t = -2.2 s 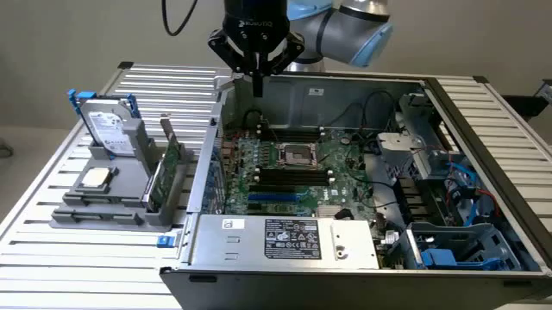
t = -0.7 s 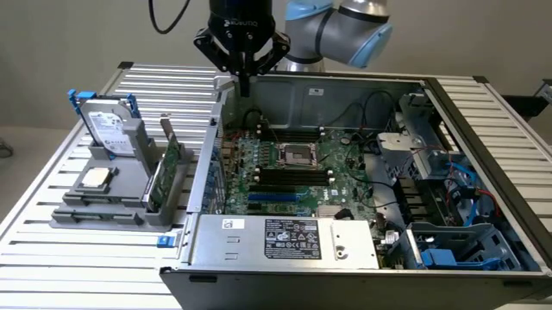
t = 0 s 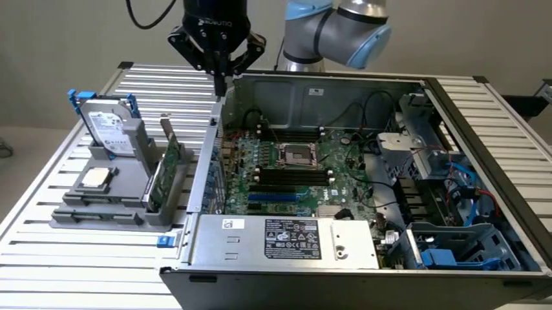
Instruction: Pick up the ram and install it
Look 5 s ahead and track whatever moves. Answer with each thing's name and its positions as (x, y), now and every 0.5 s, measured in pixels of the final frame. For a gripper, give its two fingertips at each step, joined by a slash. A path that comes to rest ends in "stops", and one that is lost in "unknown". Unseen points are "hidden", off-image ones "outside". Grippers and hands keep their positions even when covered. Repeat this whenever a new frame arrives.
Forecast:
gripper: (222, 92)/(222, 92) (205, 92)/(205, 92) (190, 94)/(190, 94) (176, 95)/(176, 95) (161, 96)/(161, 96) (147, 96)/(147, 96) (132, 97)/(132, 97) (117, 99)/(116, 98) (107, 102)/(107, 102) (102, 107)/(101, 107) (96, 114)/(95, 114)

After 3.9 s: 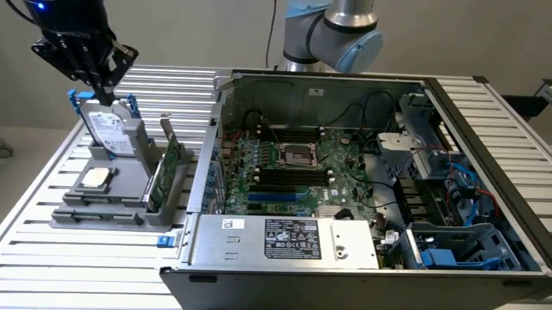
gripper: (108, 101)/(108, 101) (103, 106)/(102, 106) (97, 113)/(96, 113) (93, 118)/(93, 118) (89, 122)/(89, 122) (84, 125)/(84, 125) (78, 130)/(78, 130) (74, 135)/(73, 135) stops

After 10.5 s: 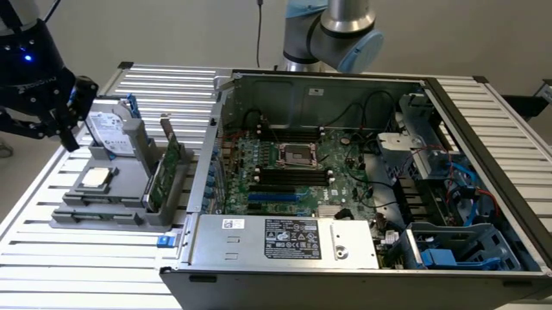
gripper: (72, 147)/(71, 147) (72, 147)/(71, 148) (72, 148)/(72, 149) (73, 150)/(72, 150) (74, 151)/(73, 152) (75, 153)/(75, 153) (76, 155)/(76, 155) (77, 156)/(77, 156) (79, 155)/(74, 162) (81, 156)/(72, 169) (80, 162)/(72, 175)

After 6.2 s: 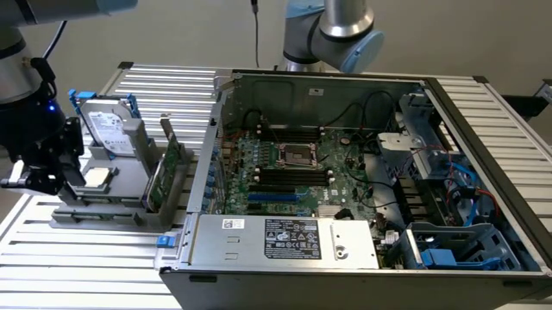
gripper: (78, 185)/(70, 199) (79, 191)/(72, 205) (81, 195)/(75, 210) (84, 199)/(78, 213) (86, 202)/(81, 216) (89, 205)/(83, 219) (91, 207)/(85, 221) stops

